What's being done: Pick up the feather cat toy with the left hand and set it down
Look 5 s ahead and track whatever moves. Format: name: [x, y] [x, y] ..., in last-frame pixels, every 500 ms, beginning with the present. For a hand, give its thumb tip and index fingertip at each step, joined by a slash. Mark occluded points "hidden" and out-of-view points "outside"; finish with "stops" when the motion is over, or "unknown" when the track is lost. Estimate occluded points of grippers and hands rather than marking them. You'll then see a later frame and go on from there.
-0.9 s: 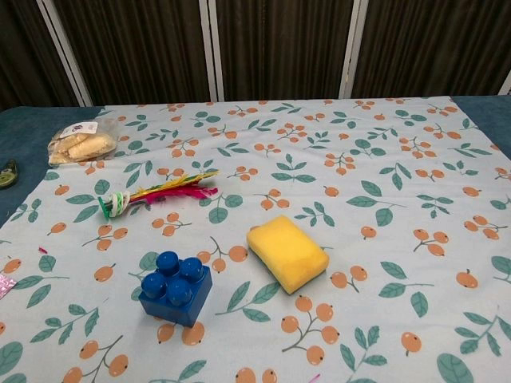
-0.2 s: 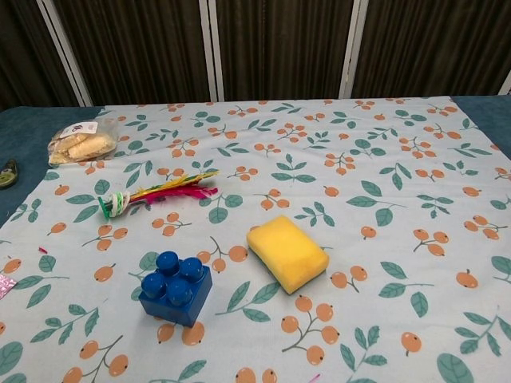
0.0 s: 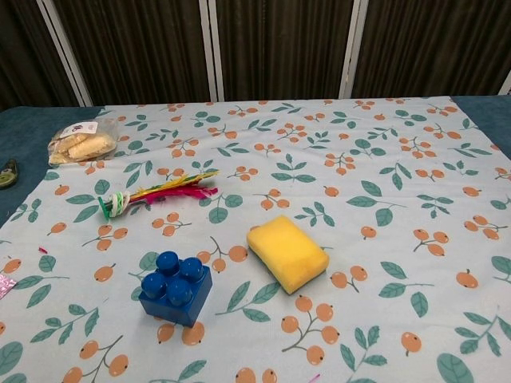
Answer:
colorful feather cat toy: [158, 192] [158, 192] [158, 192] [158, 192] [159, 193] [158, 193] [158, 191] [157, 190] [164, 179] [161, 156] [141, 147]
left robot hand: outside [93, 166]/[105, 109] [157, 174]/[159, 146] [177, 184]/[180, 167] [179, 191]/[185, 174] [179, 191]/[184, 176] [177, 186]/[178, 175] [175, 183]/[175, 176] [179, 172]/[179, 165] [161, 149]/[160, 138] [129, 138]/[129, 124]

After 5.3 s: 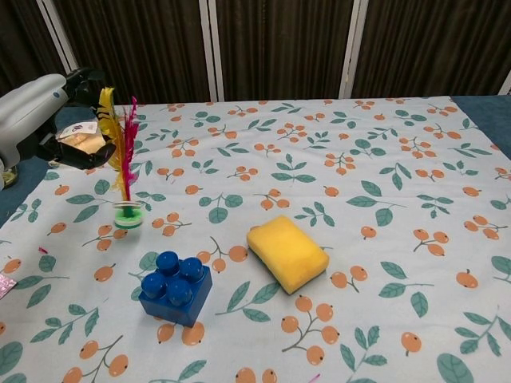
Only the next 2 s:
colorful feather cat toy: [121, 159] [128, 169] [135, 178] [124, 185] [115, 190]
left robot hand: [113, 146]/[114, 134] [123, 158]/[119, 151] [127, 170]/[132, 149] [118, 166]/[123, 105] outside

